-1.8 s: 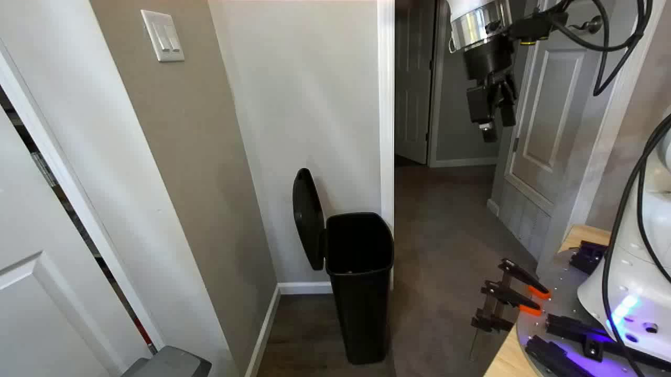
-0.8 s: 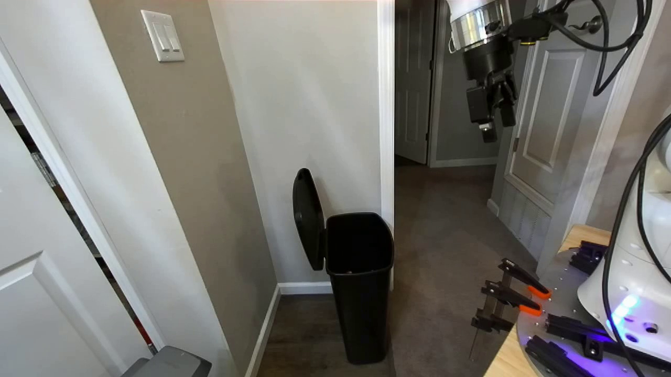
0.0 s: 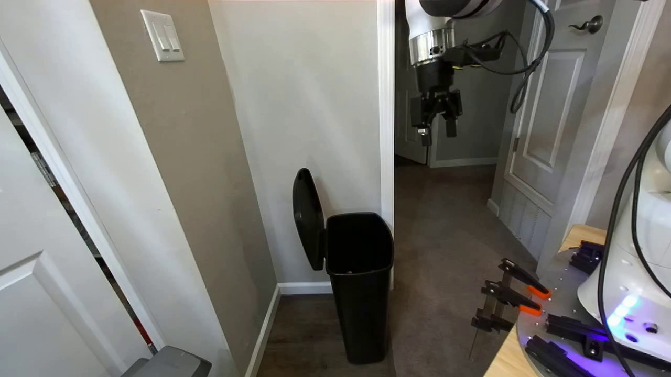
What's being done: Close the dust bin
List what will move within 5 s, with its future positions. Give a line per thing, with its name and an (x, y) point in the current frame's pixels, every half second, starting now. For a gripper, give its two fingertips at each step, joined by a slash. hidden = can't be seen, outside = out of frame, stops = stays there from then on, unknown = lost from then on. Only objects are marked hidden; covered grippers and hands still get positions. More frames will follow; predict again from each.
gripper: (453, 137)/(430, 145) (421, 141)/(395, 143) (419, 141)/(394, 144) (419, 141)/(394, 144) (419, 141)/(394, 144) (419, 141)/(393, 144) (395, 145)/(370, 148) (364, 152)/(338, 154) (336, 159)/(310, 161) (322, 158)/(296, 159) (318, 159)/(292, 160)

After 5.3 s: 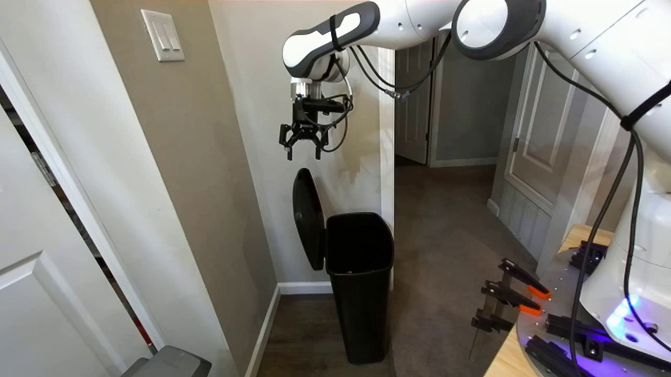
gripper: (317, 159)/(291, 160) (317, 160)/(292, 161) (315, 169)/(290, 170) (306, 177)/(282, 177) (305, 183)/(280, 184) (319, 176)/(295, 181) (332, 172)/(309, 182) (352, 170)/(331, 186) (363, 155)/(346, 179) (363, 154)/(346, 178) (338, 168)/(316, 183)

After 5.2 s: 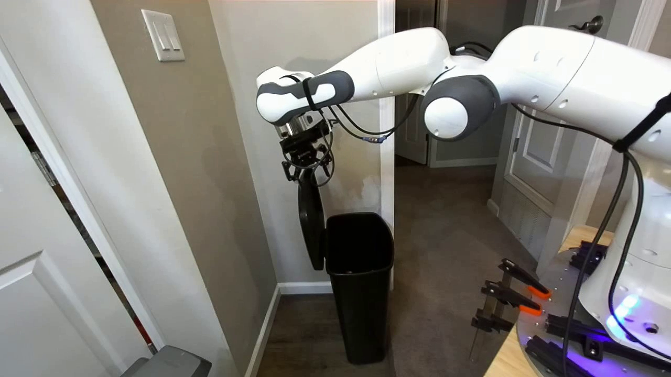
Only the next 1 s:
black dust bin lid: (310, 219) (320, 218) (329, 217)
gripper: (328, 175)/(305, 187) (323, 189)/(300, 197) (343, 170)/(323, 185)

